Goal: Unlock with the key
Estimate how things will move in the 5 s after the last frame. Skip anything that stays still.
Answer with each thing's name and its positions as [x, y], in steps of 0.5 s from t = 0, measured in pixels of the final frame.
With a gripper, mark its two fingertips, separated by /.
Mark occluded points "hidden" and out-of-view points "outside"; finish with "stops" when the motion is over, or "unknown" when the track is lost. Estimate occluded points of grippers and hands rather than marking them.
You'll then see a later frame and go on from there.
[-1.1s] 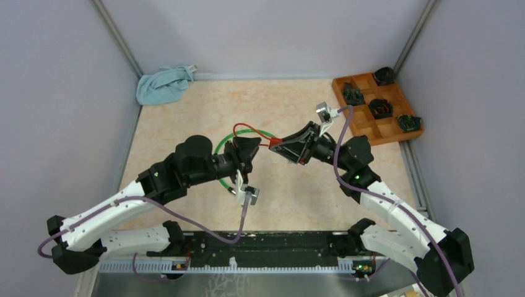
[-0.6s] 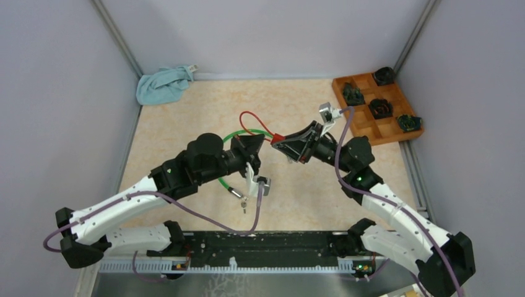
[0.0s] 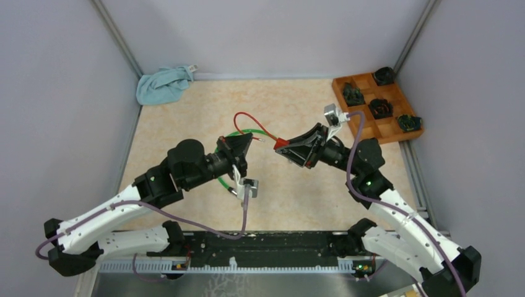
red cable lock with key: [259, 132] [263, 137] [298, 121] [281, 133] [263, 145] [252, 154] [254, 156] stops
robot's left gripper: [252, 135]/[252, 135] [252, 139]/[246, 165] [237, 125]/[237, 153] [209, 91]/[224, 115] [187, 83]/[210, 100] [186, 98]/[208, 111] [184, 103]/[205, 114] [190, 122]/[210, 130] [192, 128]/[212, 132] [182, 138]/[203, 139] [179, 142]/[201, 143]
robot's right gripper: [277, 147]/[278, 144] [280, 136]/[282, 134] [295, 130]/[298, 130] [289, 132]/[291, 132] [269, 145]/[271, 145] [272, 159]/[278, 161] [274, 152]/[293, 154] [335, 127]/[360, 133] [352, 142]/[375, 151] [351, 139]/[374, 148] [343, 142]/[366, 146]

